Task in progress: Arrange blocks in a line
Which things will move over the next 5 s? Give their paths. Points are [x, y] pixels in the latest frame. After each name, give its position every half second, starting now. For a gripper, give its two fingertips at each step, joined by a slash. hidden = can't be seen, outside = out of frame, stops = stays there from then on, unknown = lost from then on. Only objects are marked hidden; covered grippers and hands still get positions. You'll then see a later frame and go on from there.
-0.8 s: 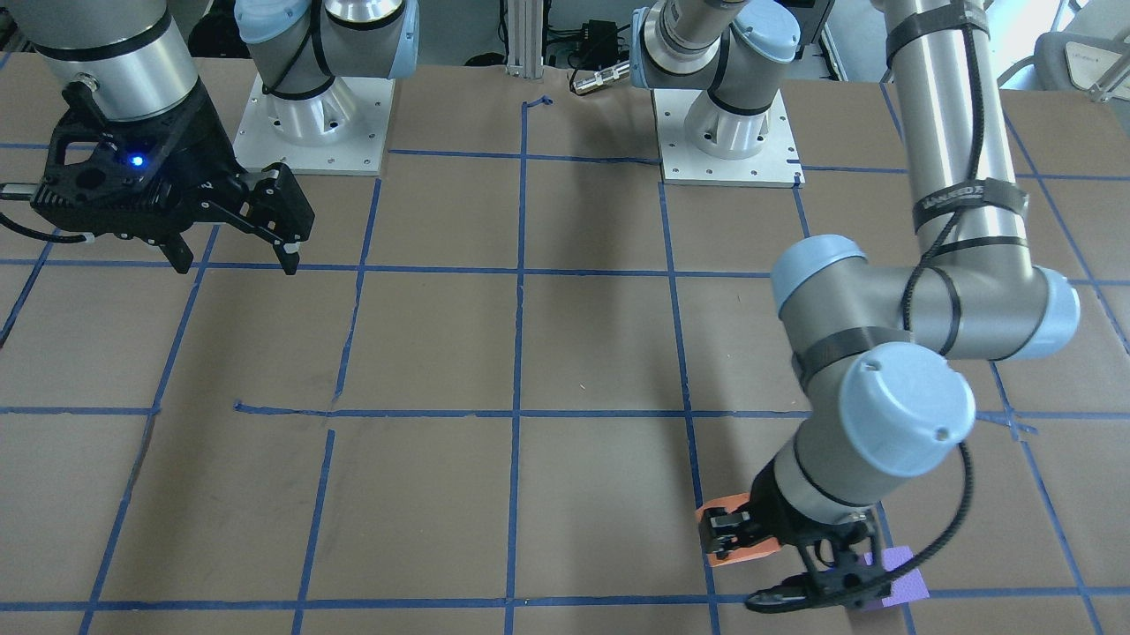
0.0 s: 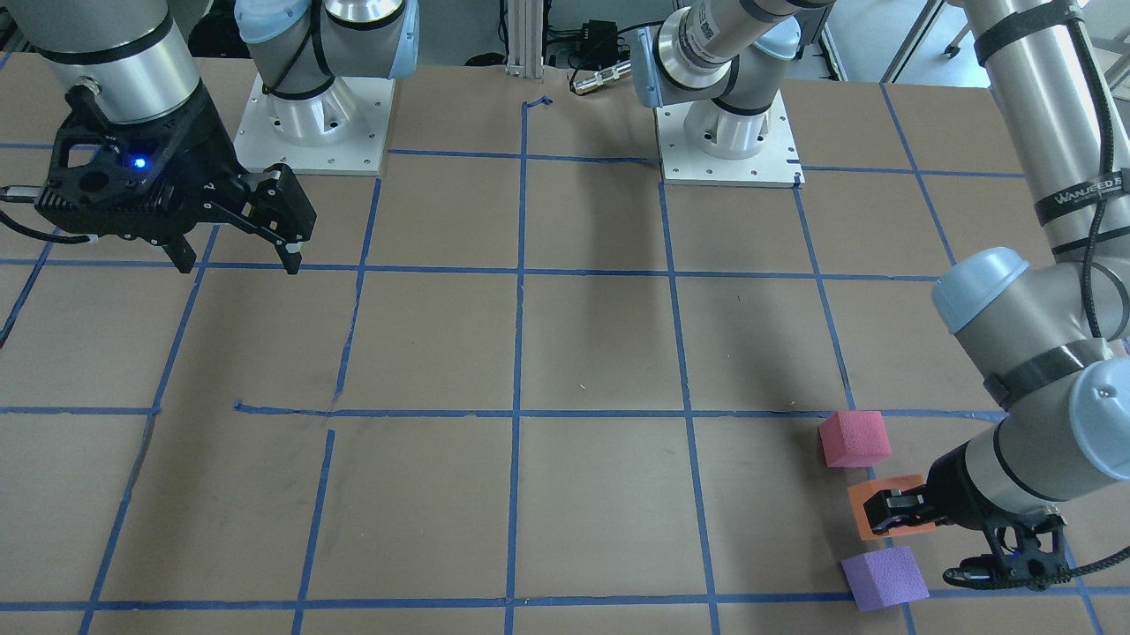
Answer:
orange block: [890, 508] [885, 507] [880, 505] [875, 505] [871, 505] stops
robot's left gripper: [913, 523]/[873, 526] [905, 515]/[867, 516] [898, 515]/[860, 515] [895, 522]/[858, 521] [892, 526]/[855, 525] [885, 522]/[848, 521] [886, 521]/[847, 521] [899, 524]/[849, 524] [927, 516]/[872, 516] [921, 469]/[862, 465] [868, 366]/[805, 359]

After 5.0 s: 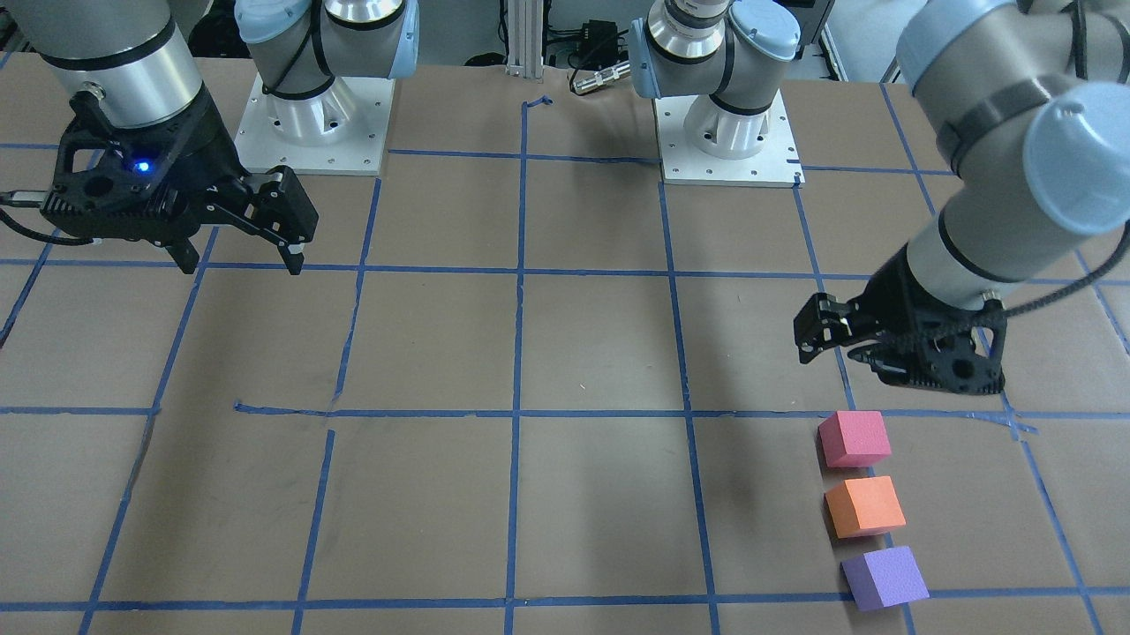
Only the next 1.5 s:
robot's left gripper: [866, 361]/[802, 355] [810, 247]/[740, 237] [776, 200]/[704, 189] [797, 192]/[707, 180]

